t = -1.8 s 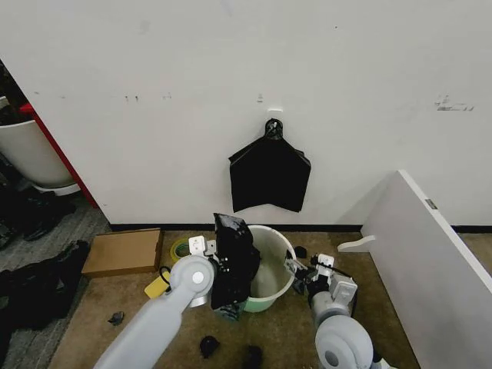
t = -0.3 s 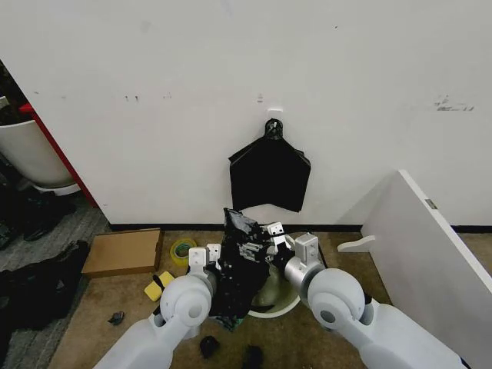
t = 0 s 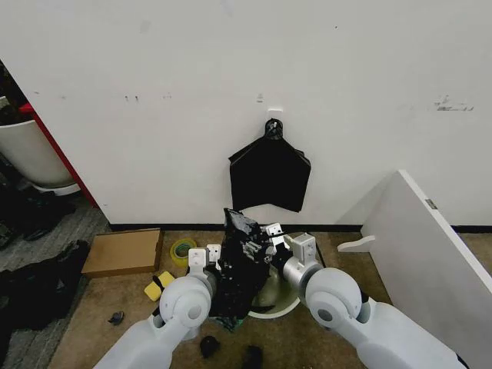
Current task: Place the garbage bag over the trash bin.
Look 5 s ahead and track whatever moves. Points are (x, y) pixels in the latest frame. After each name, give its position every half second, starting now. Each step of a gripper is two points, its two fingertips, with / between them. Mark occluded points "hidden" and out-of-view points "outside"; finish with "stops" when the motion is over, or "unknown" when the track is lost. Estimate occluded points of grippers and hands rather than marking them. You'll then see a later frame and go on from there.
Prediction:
black garbage bag: (240, 268) (240, 271) (244, 260) (249, 262) (251, 263) (248, 258) (247, 257) (247, 259) (248, 259) (249, 259) (252, 257)
robot's left gripper: (228, 262)/(228, 262) (229, 263)/(230, 263) (225, 264)/(226, 264) (222, 263)/(223, 263) (219, 260)/(220, 260) stops
robot's right gripper: (255, 231)/(239, 237) (253, 231)/(252, 231) (275, 219)/(275, 219) (290, 227)/(290, 227) (299, 232)/(299, 232) (307, 222)/(293, 225) (304, 237)/(281, 232) (294, 257)/(272, 248) (283, 252)/(272, 247) (278, 248)/(278, 248) (308, 238)/(308, 238)

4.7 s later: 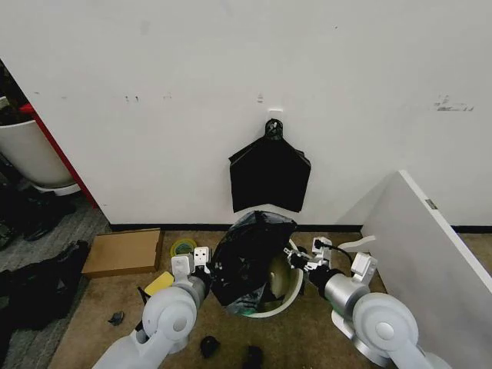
black garbage bag: (249, 258) (253, 255) (258, 252) (262, 248) (265, 243) (268, 237) (272, 238) (268, 236) (272, 239) (271, 235) (266, 231)
green trash bin with white rim: (259, 275) (259, 274) (258, 272) (259, 269) (261, 264) (264, 258) (268, 258) (266, 255) (270, 260) (269, 246) (264, 238)
robot's left gripper: (221, 261)/(221, 261) (219, 259)/(219, 258) (221, 257)/(221, 257) (222, 259)/(223, 259) (225, 256)/(226, 256) (228, 250)/(229, 250) (233, 247)/(234, 247) (233, 248)/(233, 248) (234, 250)/(235, 249) (232, 243)/(232, 243) (227, 237)/(228, 237)
robot's right gripper: (281, 245)/(281, 245) (316, 249)/(316, 249) (323, 270)/(323, 270) (323, 261)/(319, 259) (324, 260)/(308, 252) (291, 266)/(269, 255) (283, 269)/(261, 257) (276, 265)/(262, 257) (269, 260)/(267, 259) (270, 265)/(270, 265) (273, 283)/(273, 283)

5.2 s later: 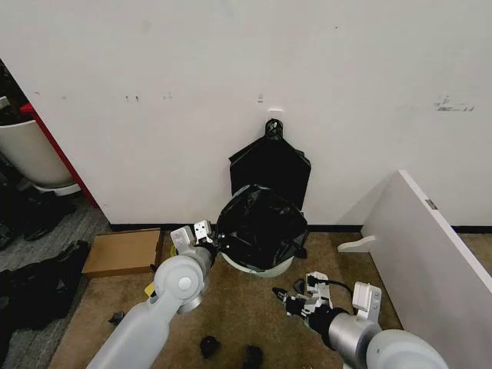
robot's right gripper: (274, 291)/(274, 291) (275, 272)/(268, 269) (277, 274)/(257, 265) (269, 270)/(262, 266) (266, 272)/(266, 272) (269, 289)/(269, 289) (273, 291)/(273, 291) (269, 278)/(259, 274) (269, 273)/(260, 269) (266, 272)/(266, 272) (269, 288)/(269, 288)

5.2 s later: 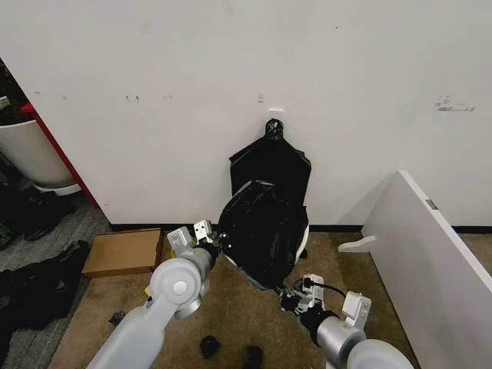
black garbage bag: (263, 232) (262, 226) (263, 227) (266, 229) (269, 232) (266, 226) (263, 220) (269, 219) (274, 220) stops
robot's left gripper: (227, 232)/(228, 232) (228, 235)/(229, 235) (225, 238)/(226, 237) (232, 240)/(233, 240) (236, 244)/(236, 243) (233, 233)/(233, 233) (230, 231)/(231, 231) (235, 227)/(236, 227) (243, 231)/(243, 231) stops
robot's right gripper: (274, 283)/(273, 283) (291, 276)/(291, 276) (302, 270)/(302, 270) (297, 276)/(297, 276) (293, 280)/(292, 280) (294, 287)/(278, 285) (304, 271)/(280, 271) (290, 277)/(270, 273) (281, 278)/(263, 274) (277, 272)/(268, 269) (274, 270)/(273, 270)

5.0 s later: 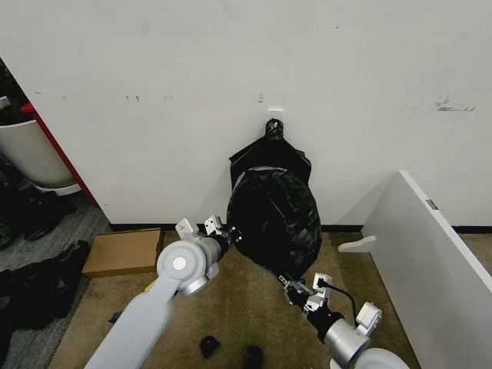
black garbage bag: (274, 222) (275, 226) (275, 229) (276, 233) (265, 245) (255, 257) (254, 268) (256, 278) (258, 289) (260, 290) (262, 291)
robot's left gripper: (242, 233)/(243, 233) (246, 237)/(247, 237) (246, 244)/(246, 243) (242, 246)/(242, 246) (233, 246)/(233, 245) (223, 253)/(223, 253) (220, 258)/(220, 258) (225, 258)/(225, 258) (227, 261)/(228, 261) stops
robot's right gripper: (274, 270)/(273, 270) (275, 277)/(275, 277) (294, 276)/(294, 276) (298, 281)/(289, 282) (334, 281)/(312, 282) (361, 259)/(338, 252) (335, 240)/(317, 241) (304, 242)/(287, 246) (289, 243)/(275, 247) (283, 244)/(277, 245) (282, 244)/(282, 244)

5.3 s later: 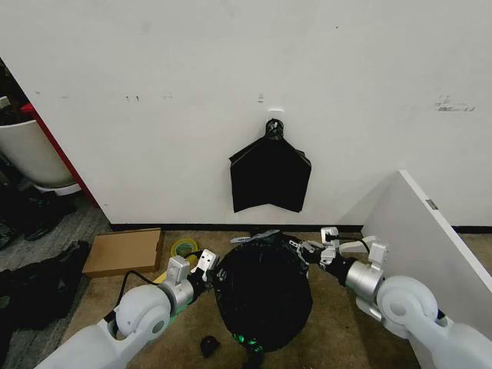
black garbage bag: (263, 291) (262, 293) (262, 292) (261, 283) (261, 269) (264, 259) (278, 262) (289, 261) (298, 263) (304, 265) (304, 265)
green trash bin with white rim: (263, 291) (263, 291) hidden hidden hidden (263, 263) hidden hidden hidden hidden hidden
robot's left gripper: (231, 263)/(232, 263) (231, 260)/(231, 261) (232, 257)/(232, 257) (227, 253)/(227, 253) (229, 249)/(229, 249) (228, 253)/(228, 253) (241, 249)/(241, 249) (252, 245)/(252, 245) (263, 242)/(263, 242) stops
robot's right gripper: (283, 238)/(283, 238) (292, 238)/(292, 238) (296, 242)/(295, 242) (325, 221)/(313, 219) (353, 226)/(331, 218) (318, 231)/(293, 226) (296, 249)/(281, 251) (289, 252)/(289, 252) (278, 253)/(277, 253) (283, 257)/(283, 257) (291, 255)/(291, 255)

